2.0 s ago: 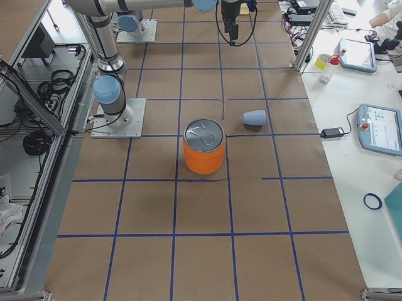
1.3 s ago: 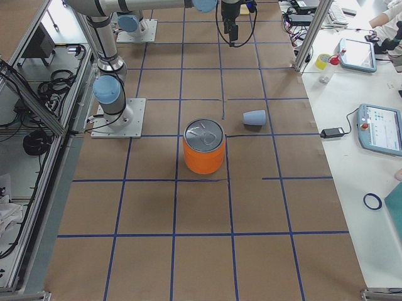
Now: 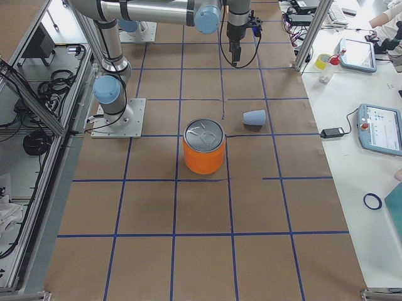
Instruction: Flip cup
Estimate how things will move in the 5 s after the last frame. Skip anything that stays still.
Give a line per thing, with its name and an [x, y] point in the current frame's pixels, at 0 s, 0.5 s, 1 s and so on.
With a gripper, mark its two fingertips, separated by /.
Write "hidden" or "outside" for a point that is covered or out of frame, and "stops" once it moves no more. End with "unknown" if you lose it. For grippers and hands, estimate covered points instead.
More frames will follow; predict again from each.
light blue cup: [254, 118] [254, 118] [254, 118] [254, 118] [254, 118] [254, 116] [255, 108] [255, 99] [255, 90] [250, 77] [246, 66]
robot's right gripper: [232, 53]/[234, 66] [240, 74]/[242, 87] [249, 97]/[250, 109] [252, 108]/[252, 120] [253, 113]/[252, 124] [256, 115]/[255, 127] [260, 116]/[260, 126] [262, 105]/[263, 114] [256, 85]/[262, 93] [248, 72]/[257, 77] [244, 63]/[255, 65]

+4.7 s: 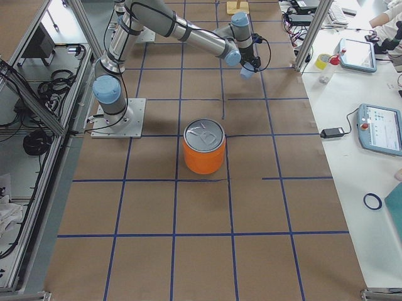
light blue cup: [247, 71] [245, 61] [241, 56] [236, 54] [233, 53] [230, 51] [229, 49] stops
robot's right gripper: [246, 68]/[256, 72] [242, 59]/[253, 59] [237, 54]/[249, 52] [231, 52]/[243, 51] [228, 51]/[239, 50] [225, 49]/[236, 48] [222, 47]/[236, 46] [226, 44]/[239, 44] [235, 45]/[249, 46] [249, 64]/[261, 71] [247, 64]/[252, 77]

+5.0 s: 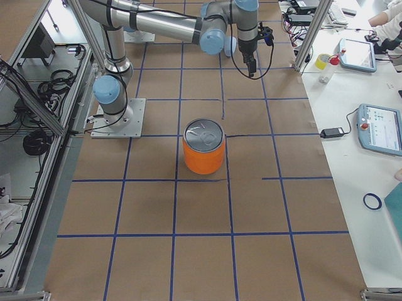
light blue cup: [229, 46] [229, 46] [230, 46] [230, 46] [232, 44] [236, 38] [247, 22] [247, 20] [246, 21] [245, 24] [245, 24]
robot's left gripper: outside [226, 4]/[228, 10] [232, 27]/[232, 31] [232, 42]/[234, 41] [234, 44]/[235, 43] [241, 35]/[241, 34] [251, 18]/[251, 18] [251, 18]/[251, 19] [247, 19]/[247, 21] [242, 8]/[242, 15] outside
robot's right gripper: [246, 63]/[251, 76] [236, 47]/[235, 62] [234, 41]/[230, 56] [231, 39]/[228, 54] [224, 44]/[223, 57] [221, 46]/[221, 58] stops

